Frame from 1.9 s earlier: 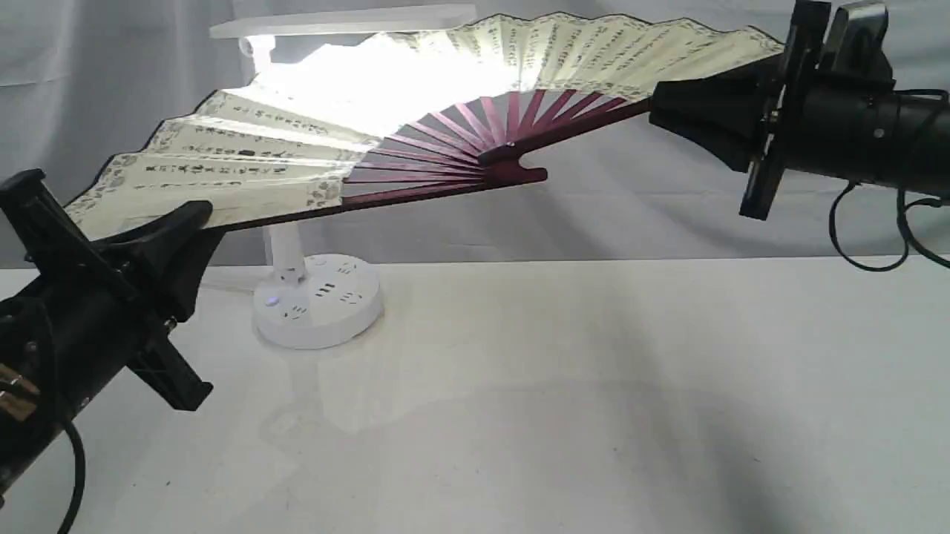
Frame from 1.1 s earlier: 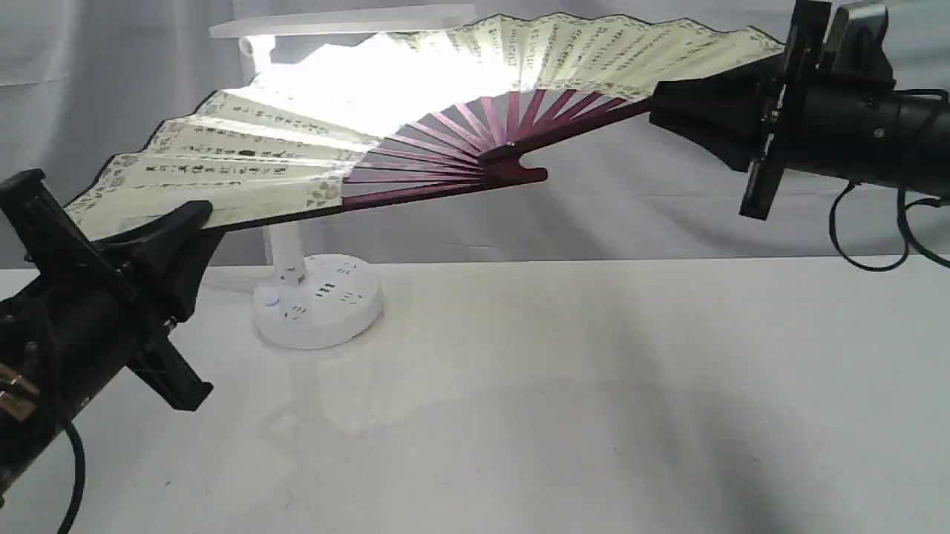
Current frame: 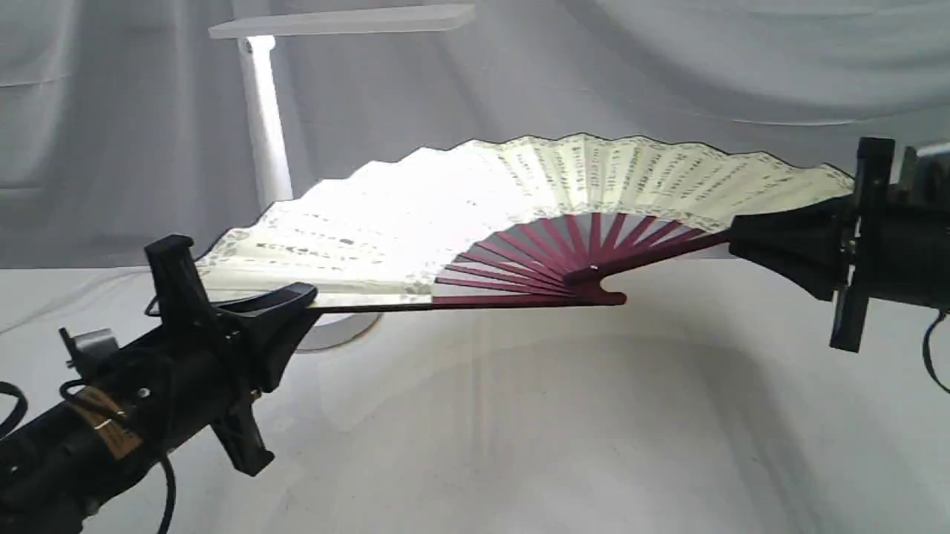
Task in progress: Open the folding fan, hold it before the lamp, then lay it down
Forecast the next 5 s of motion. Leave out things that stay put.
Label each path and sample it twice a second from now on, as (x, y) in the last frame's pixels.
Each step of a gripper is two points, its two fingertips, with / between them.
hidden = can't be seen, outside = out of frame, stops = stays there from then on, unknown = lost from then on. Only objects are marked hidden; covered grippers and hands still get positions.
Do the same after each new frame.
cream folding fan with maroon ribs: (522, 224) (613, 257) (631, 302) (636, 343) (662, 343) (663, 350) (674, 365) stops
robot's left gripper: (297, 299)/(295, 294) (392, 315)/(391, 310) (427, 340)/(426, 337) (421, 375)/(420, 369) (396, 362)/(385, 320) (421, 341)/(407, 296) (435, 364)/(425, 318) (437, 353)/(434, 318) (353, 313)/(353, 313) (161, 314)/(161, 314) (49, 416)/(49, 416)
robot's right gripper: (733, 228)/(733, 237) (813, 276)/(813, 285) (815, 340)/(815, 349) (805, 381)/(805, 389) (822, 381)/(822, 388) (824, 363)/(824, 407) (862, 400)/(885, 444) (897, 373)/(924, 407) (897, 408)/(930, 430) (826, 402)/(854, 407) (851, 421)/(875, 424)

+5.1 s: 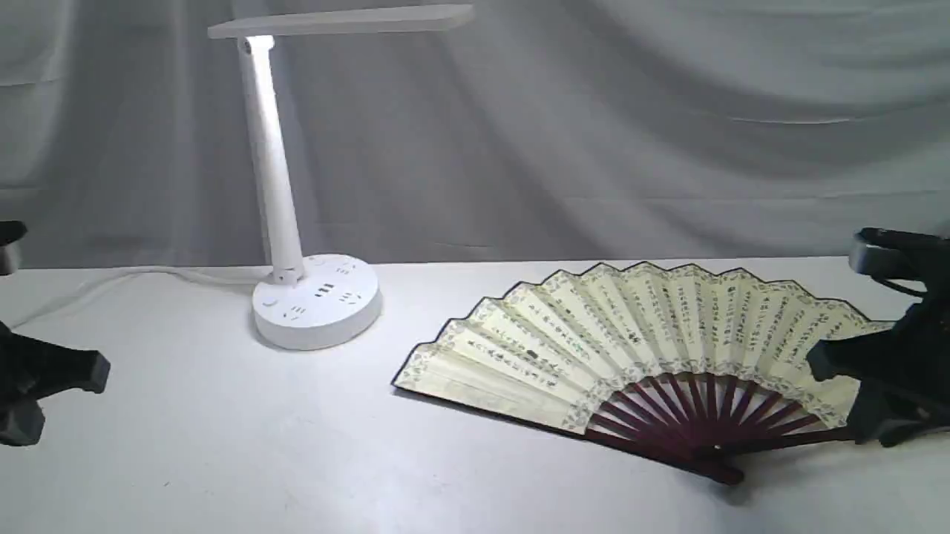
robot's left gripper: (35, 430)/(35, 430) (41, 437)/(41, 437) (40, 438)/(40, 438) (9, 374)/(9, 374) outside outside outside outside outside outside outside
robot's right gripper: (855, 432)/(880, 435) (890, 457)/(890, 457) outside outside outside outside outside outside outside outside outside

